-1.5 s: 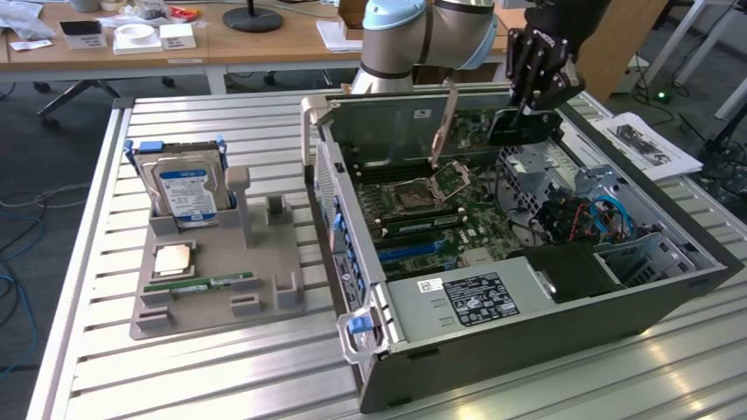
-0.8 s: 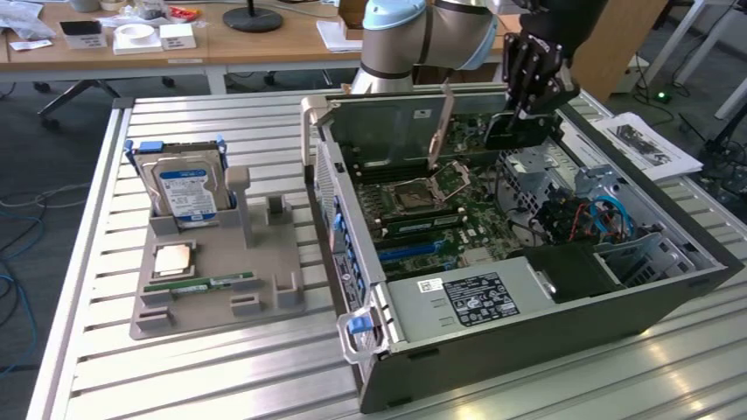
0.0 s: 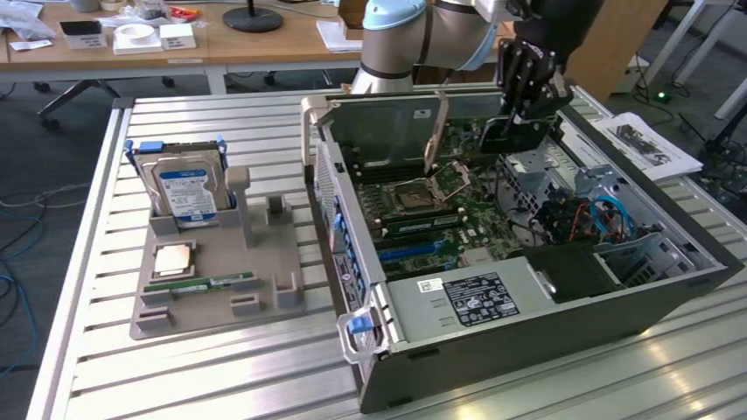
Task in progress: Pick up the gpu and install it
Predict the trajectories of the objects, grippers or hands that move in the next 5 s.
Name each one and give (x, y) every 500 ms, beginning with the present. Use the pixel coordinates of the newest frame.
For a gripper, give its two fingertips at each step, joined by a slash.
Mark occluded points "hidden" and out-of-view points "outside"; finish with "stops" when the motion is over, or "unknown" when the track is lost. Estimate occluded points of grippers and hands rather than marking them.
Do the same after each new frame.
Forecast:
green graphics card with black heatsink: (488, 135) (486, 136) (484, 137) (483, 138) (481, 140) (480, 143) (479, 146) (478, 148) stops
black robot gripper: (517, 124)/(512, 118) (515, 125)/(511, 119) (514, 126)/(509, 121) (512, 128)/(507, 122) (511, 130)/(506, 124) (510, 132)/(505, 127) (508, 135)/(504, 129) (507, 137)/(503, 131) stops

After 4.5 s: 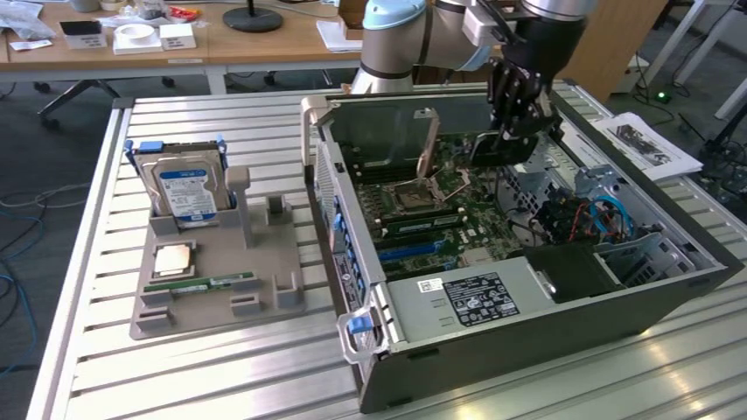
green graphics card with black heatsink: (476, 149) (475, 151) (474, 153) (473, 155) (473, 155) (473, 155) (468, 156) (463, 157) stops
black robot gripper: (507, 140)/(502, 134) (505, 142)/(501, 136) (504, 145)/(500, 139) (503, 147)/(498, 141) (503, 147)/(498, 141) (503, 147)/(498, 141) (498, 148)/(493, 142) (493, 148)/(489, 142) stops

